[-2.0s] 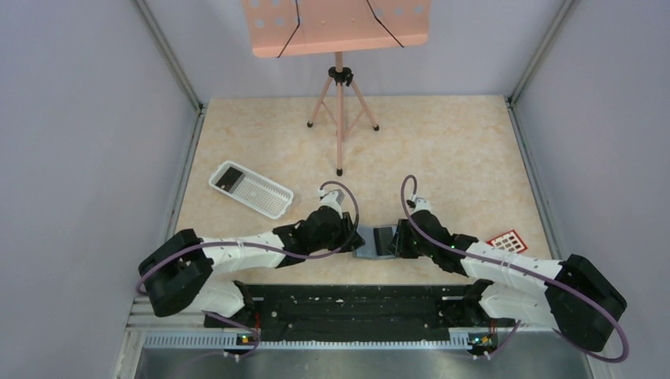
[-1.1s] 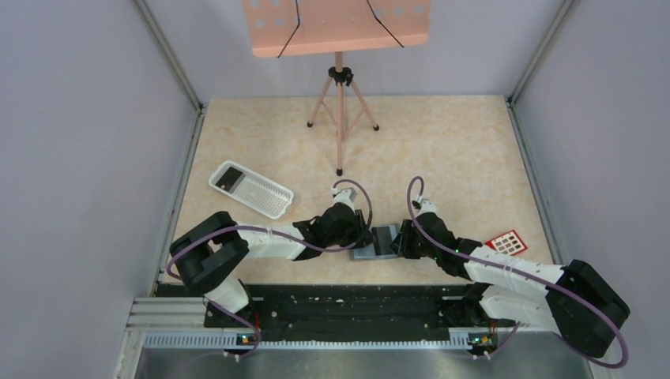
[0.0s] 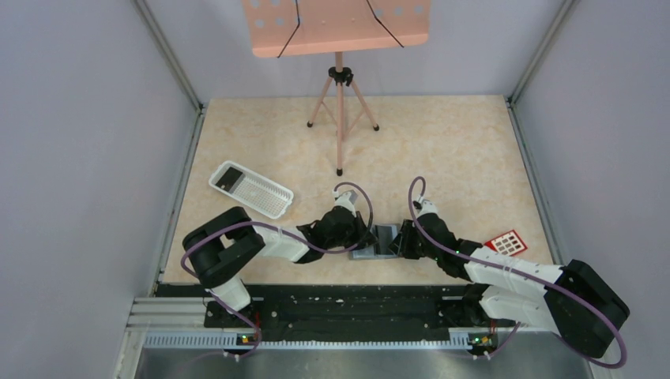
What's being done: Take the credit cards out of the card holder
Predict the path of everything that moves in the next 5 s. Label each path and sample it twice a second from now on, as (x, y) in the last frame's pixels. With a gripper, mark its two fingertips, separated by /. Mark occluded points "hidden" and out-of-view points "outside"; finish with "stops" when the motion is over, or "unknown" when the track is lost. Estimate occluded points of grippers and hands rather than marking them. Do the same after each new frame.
black credit card: (382, 240) (373, 239) (364, 238) (355, 236) (349, 227) (344, 220) (347, 222) (354, 218) (360, 219) (356, 232) (356, 223)
robot's left gripper: (377, 241)/(377, 241) (369, 240)/(369, 240) (358, 237)/(358, 237) (349, 236)/(349, 236) (337, 222)/(337, 222) (338, 223)/(338, 223) (340, 224)/(340, 224) (332, 228)/(346, 221) (324, 225)/(339, 225) (332, 227)/(343, 230) (339, 230)/(346, 233)
robot's right gripper: (390, 246)/(393, 246) (391, 246)/(394, 246) (381, 239)/(387, 238) (376, 226)/(381, 219) (367, 233)/(373, 219) (360, 241)/(364, 226) (356, 228)/(356, 227) (360, 225)/(360, 225) (375, 224)/(375, 224) (371, 235)/(371, 235) (373, 226)/(373, 226)

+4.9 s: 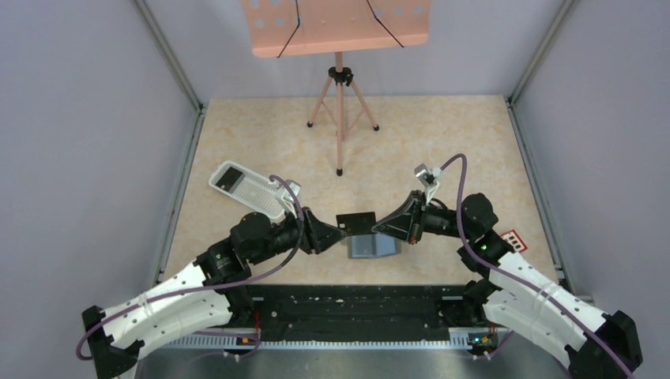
black credit card: (356, 223) (355, 224) (337, 215) (273, 174) (244, 166) (229, 170) (222, 174) (225, 176) (226, 177) (228, 178) hidden
robot's left gripper: (338, 230)/(346, 233) (343, 228)/(347, 230) (340, 224)/(340, 224) (275, 175)/(275, 175) (227, 170)/(227, 170) (218, 176)/(218, 176) (218, 176)/(218, 176) (218, 176)/(218, 176) (216, 178)/(217, 174) (212, 181)/(216, 172) (221, 174)/(226, 165)
robot's right gripper: (373, 227)/(373, 227) (371, 230)/(371, 230) (376, 228)/(378, 220) (390, 225)/(401, 210) (391, 227)/(403, 212) (391, 227)/(403, 212) (391, 226)/(403, 211) (391, 225)/(403, 210) (393, 225)/(404, 210) (394, 225)/(407, 212) (391, 225)/(406, 220)

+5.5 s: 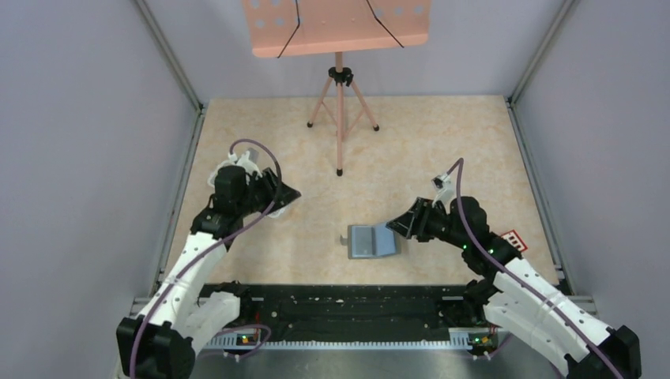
robot's left gripper: (290, 197)/(299, 193) (308, 241)/(316, 238) (304, 241)/(311, 237) (303, 242)/(310, 238) (305, 243)/(312, 239) (306, 244)/(314, 240) (307, 244)/(314, 241) (306, 245)/(314, 242) (313, 245)/(320, 241) (339, 226)/(346, 224) (348, 224)/(352, 223)
robot's right gripper: (387, 224)/(396, 225) (361, 240)/(380, 240) (355, 242)/(377, 240) (353, 241)/(373, 238) (355, 243)/(375, 240) (357, 243)/(375, 240) (356, 244)/(375, 242) stops

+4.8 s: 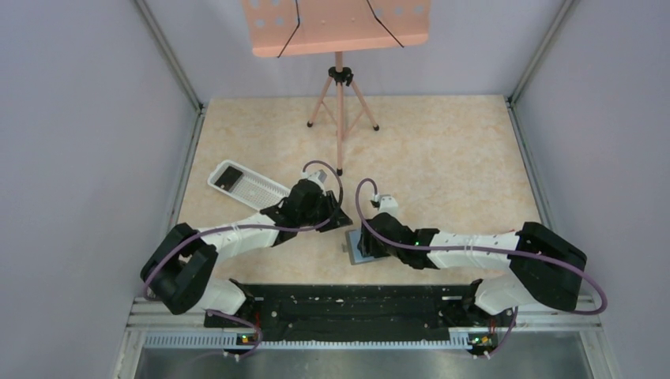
robot's left gripper: (346, 224)/(352, 222) (350, 229)/(354, 228) (352, 232)/(356, 231) (356, 232)/(360, 231) stops
robot's right gripper: (359, 246)/(371, 244) (359, 246)/(371, 244) (359, 246)/(371, 244) (360, 246)/(371, 244) (359, 246)/(372, 244) (362, 239)/(374, 237) (363, 242)/(376, 240) (362, 243)/(375, 241) (366, 242)/(377, 240) (378, 240)/(388, 239) (389, 243)/(399, 242)

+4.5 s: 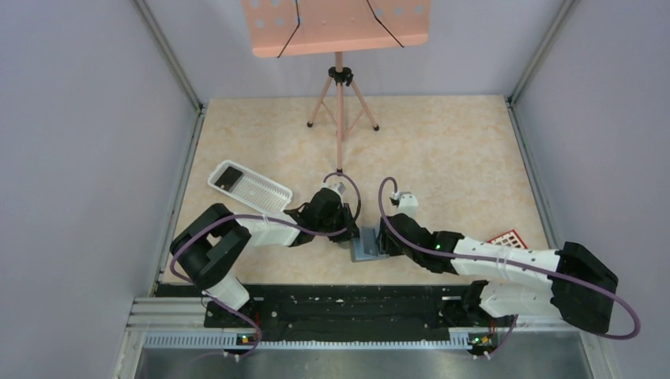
black credit card: (370, 242) (371, 242) (376, 242) (383, 240) (384, 241) (384, 241) (383, 241) (383, 241) (383, 241) (383, 240) (373, 240)
robot's left gripper: (359, 237)/(363, 237) (358, 236)/(362, 235) (374, 239)/(378, 238) (380, 239)/(384, 238) (372, 233)/(376, 233) (370, 236)/(374, 235) (369, 239)/(374, 238) (374, 239)/(379, 238) (376, 239)/(380, 238) (378, 239)/(378, 239) (368, 237)/(368, 237)
robot's right gripper: (378, 240)/(388, 239) (389, 243)/(399, 242) (390, 242)/(400, 241) (394, 238)/(402, 237) (385, 234)/(389, 234) (391, 243)/(395, 243) stops

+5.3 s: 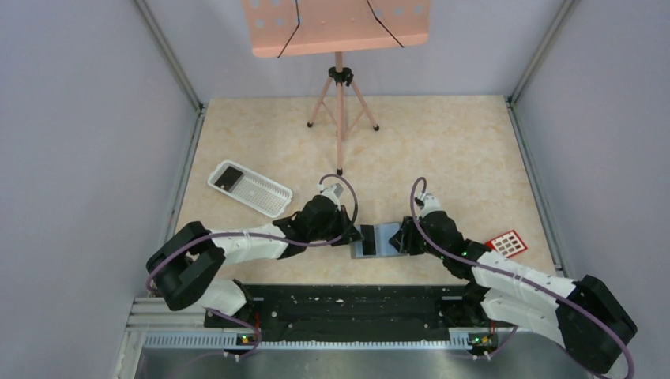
black credit card: (367, 240) (361, 235) (354, 220) (363, 222) (367, 221) (374, 214) (368, 224) (357, 240) (353, 233) (350, 216) (347, 207)
robot's left gripper: (363, 238)/(363, 238) (354, 233)/(354, 233) (346, 219)/(346, 219) (355, 222)/(355, 222) (358, 223)/(360, 220) (340, 220)/(351, 216) (335, 215)/(347, 222) (354, 235)/(358, 243) (357, 232)/(357, 232) (342, 207)/(342, 207) (344, 202)/(344, 202)
robot's right gripper: (391, 240)/(399, 239) (380, 217)/(389, 206) (372, 238)/(379, 222) (370, 236)/(375, 223) (374, 227)/(374, 227) (384, 214)/(384, 214) (379, 229)/(379, 229) (366, 239)/(366, 239) (363, 238)/(368, 225) (362, 228)/(366, 218) (360, 223)/(361, 216)

